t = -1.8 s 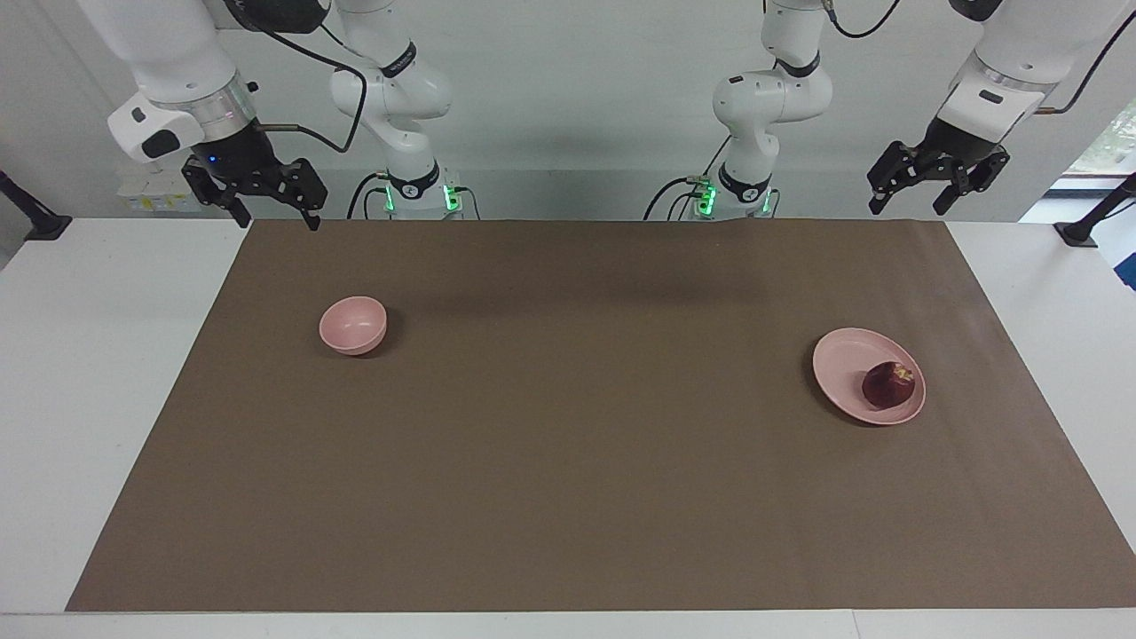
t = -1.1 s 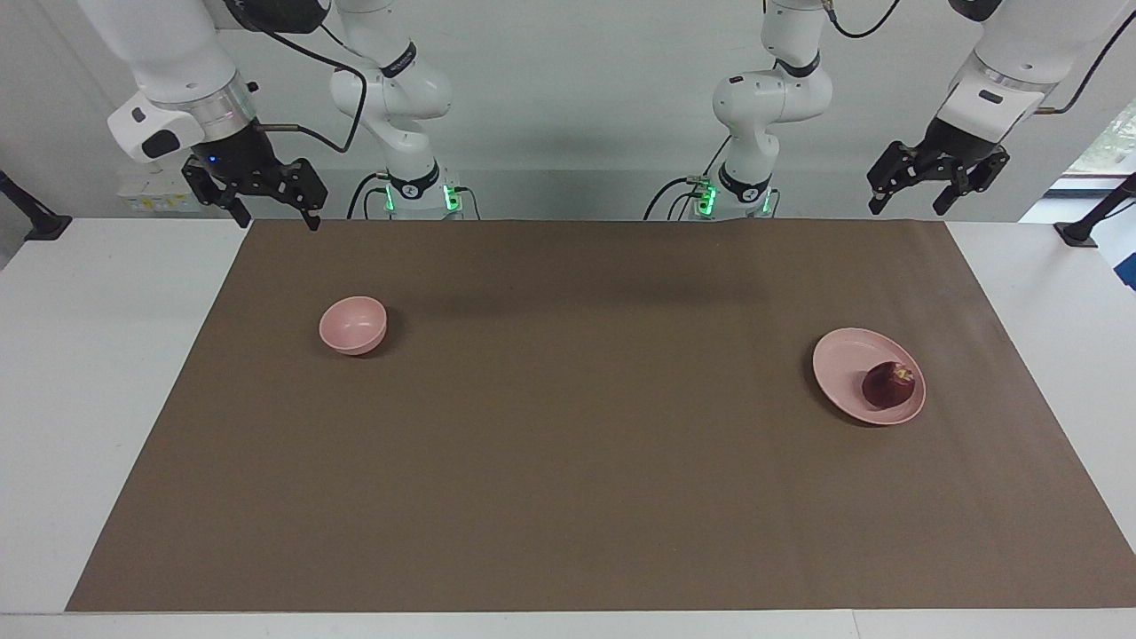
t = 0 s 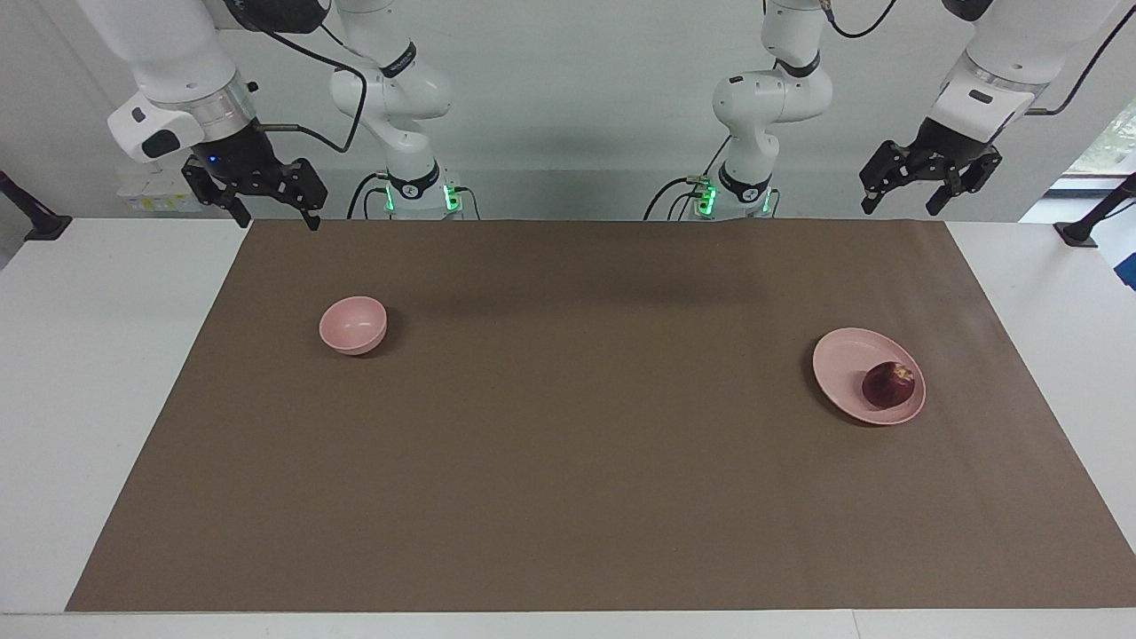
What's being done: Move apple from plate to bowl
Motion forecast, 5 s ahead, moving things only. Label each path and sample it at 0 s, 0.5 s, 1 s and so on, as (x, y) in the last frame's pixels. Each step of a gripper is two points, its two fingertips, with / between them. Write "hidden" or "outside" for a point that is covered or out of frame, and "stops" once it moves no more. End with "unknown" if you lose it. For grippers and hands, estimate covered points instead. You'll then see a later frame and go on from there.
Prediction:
dark red apple: (887, 385) (887, 385) (887, 385) (887, 385) (887, 385) (887, 385) (888, 385) (894, 384) (886, 364) (838, 316) (798, 292)
robot's left gripper: (871, 220)/(931, 220) (902, 312)/(958, 311) (899, 375)/(951, 375) (882, 388)/(931, 388) (872, 389)/(920, 388) (865, 392)/(912, 392) (867, 392)/(904, 392) (877, 394)/(915, 395) (870, 366)/(906, 370) (821, 317)/(847, 327) (775, 283)/(790, 302)
robot's right gripper: (248, 223)/(313, 225) (248, 223)/(313, 225) (263, 219)/(326, 220) (266, 218)/(328, 219) (268, 218)/(330, 219) (268, 218)/(330, 219) (283, 219)/(344, 217) (336, 208)/(389, 202) (417, 189)/(462, 188) (474, 201)/(510, 204) (525, 227)/(556, 233)

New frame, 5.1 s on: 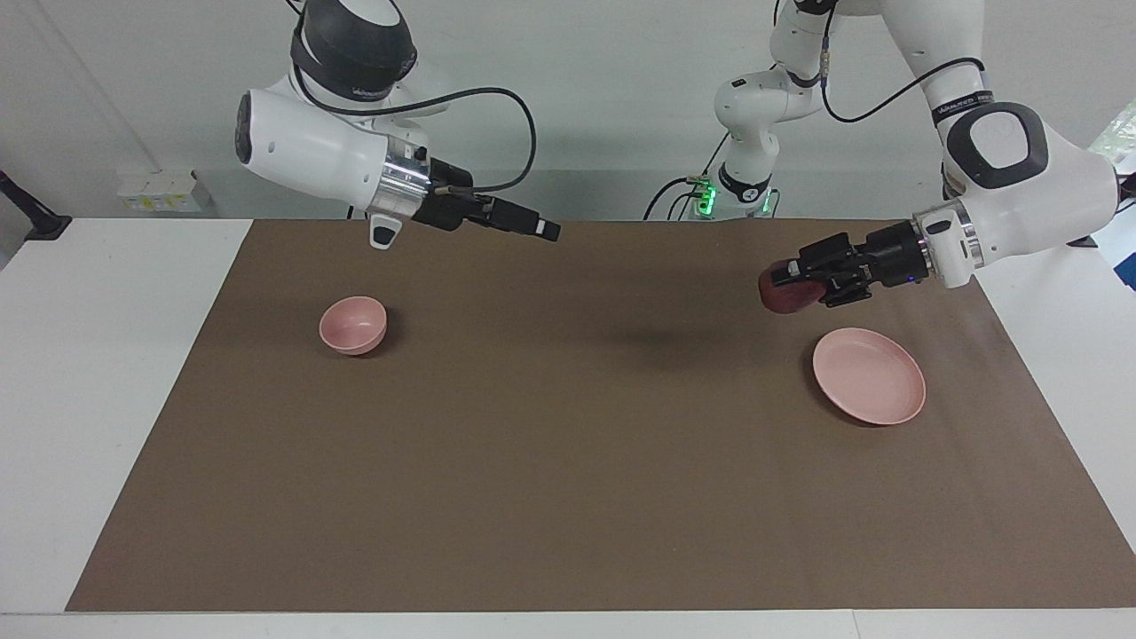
dark red apple: (790, 288) (721, 269) (677, 263) (681, 244) (676, 236) (676, 230) (677, 228) (654, 241) (592, 258) (503, 279) (418, 298)
robot's left gripper: (769, 277)/(781, 299) (706, 257)/(717, 286) (663, 251)/(676, 283) (667, 230)/(679, 263) (661, 219)/(673, 254) (657, 212)/(669, 246) (658, 208)/(670, 243) (668, 187)/(688, 232) (733, 214)/(767, 247) (797, 250)/(848, 261) (842, 256)/(902, 256)
robot's right gripper: (547, 232)/(577, 238) (618, 234)/(645, 247) (627, 219)/(654, 237) (625, 215)/(645, 247) (647, 212)/(660, 250) (662, 211)/(673, 244) (663, 207)/(673, 240) (651, 219)/(658, 250) (581, 246)/(590, 271) (488, 271)/(508, 289) (391, 297)/(426, 306)

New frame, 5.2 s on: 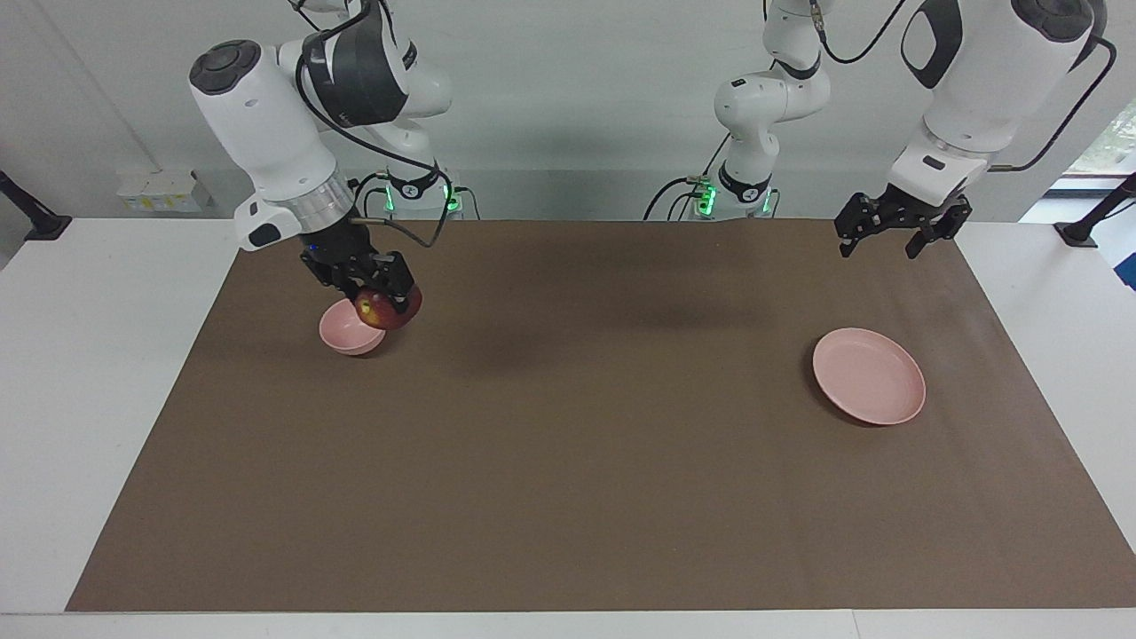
dark red apple: (389, 304) (349, 320) (348, 326) (343, 322) (349, 328) stops
robot's left gripper: (847, 254)/(908, 254) (863, 238)/(926, 235) stops
robot's right gripper: (363, 303)/(403, 309) (317, 320)/(364, 325) (322, 328)/(365, 332) (319, 322)/(358, 327) (323, 323)/(368, 328) (299, 310)/(351, 319) (295, 298)/(349, 305) (272, 251)/(332, 257) (265, 242)/(326, 248) (257, 254)/(321, 255) (255, 257)/(320, 257)

